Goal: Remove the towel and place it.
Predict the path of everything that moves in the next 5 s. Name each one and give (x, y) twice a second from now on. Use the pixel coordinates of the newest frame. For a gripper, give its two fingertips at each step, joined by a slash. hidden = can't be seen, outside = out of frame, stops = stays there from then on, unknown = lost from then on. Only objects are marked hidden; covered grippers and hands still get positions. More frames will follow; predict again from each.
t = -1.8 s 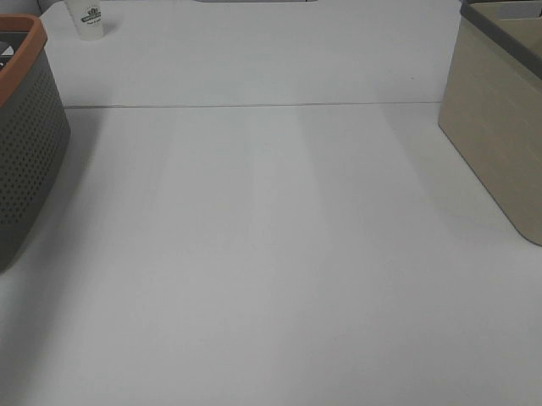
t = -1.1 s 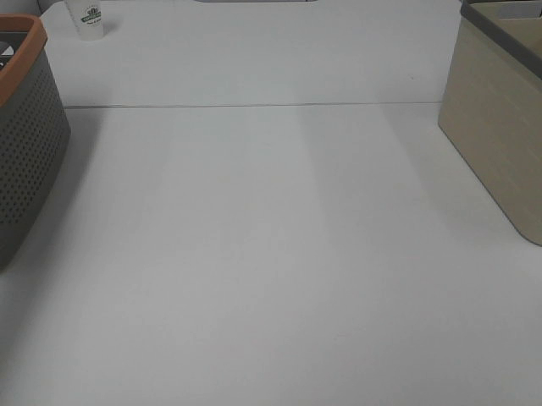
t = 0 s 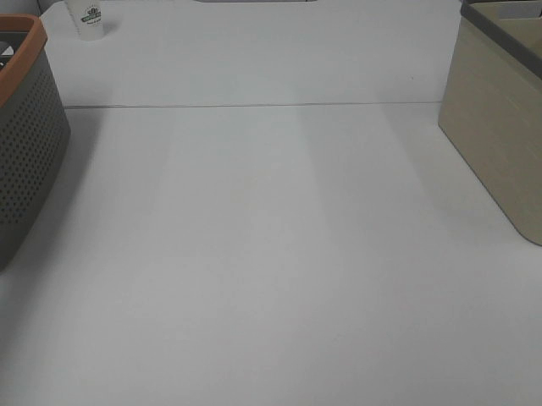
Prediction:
dark grey towel: hidden hidden hidden hidden hidden hidden (29, 27) (125, 45) (215, 70) (243, 125) (229, 102)
right gripper: outside outside outside outside outside outside outside outside outside (493, 161)/(519, 134) (400, 110)/(429, 72)

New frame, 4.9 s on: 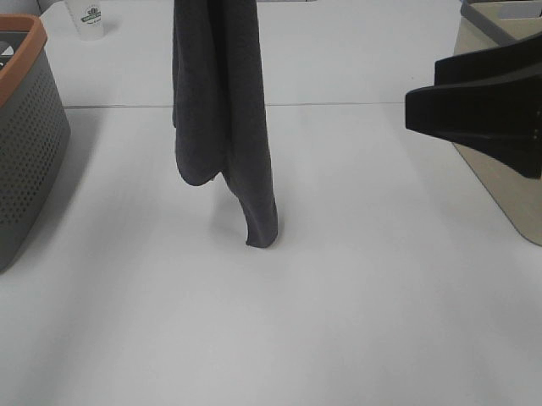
dark grey towel: (224, 97) (253, 127) (237, 125) (237, 127) (233, 119) (229, 110) (240, 96) (281, 72) (271, 74) (260, 48) (267, 71)
right gripper: (406, 110)/(436, 72) (342, 124)/(370, 86) (220, 197)/(246, 151) (207, 191)/(239, 153) (196, 187)/(226, 156) (226, 163)/(241, 149) (267, 141)/(274, 134) outside outside outside (366, 63)/(364, 21)

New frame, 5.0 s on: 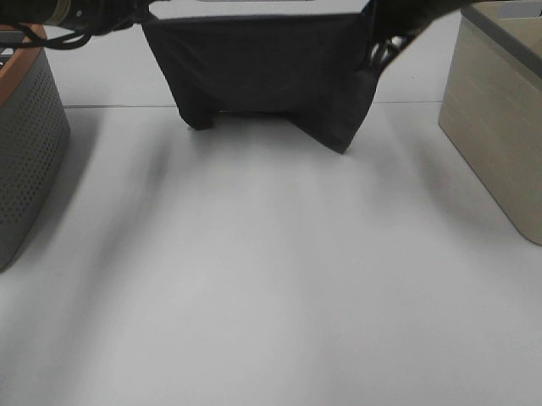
dark grey towel: (267, 71) (270, 155) (268, 175) (266, 191) (265, 203) stops
left gripper: (152, 14)/(147, 21) (156, 118)/(146, 143) (160, 172)/(152, 198) (170, 196)/(162, 219) (180, 197)/(175, 207) outside outside outside outside outside outside
right gripper: (366, 63)/(364, 21) (380, 181)/(371, 149) (383, 233)/(370, 213) (389, 260)/(377, 243) (399, 250)/(389, 233) (410, 125)/(398, 104) (418, 34)/(405, 10) outside outside outside outside

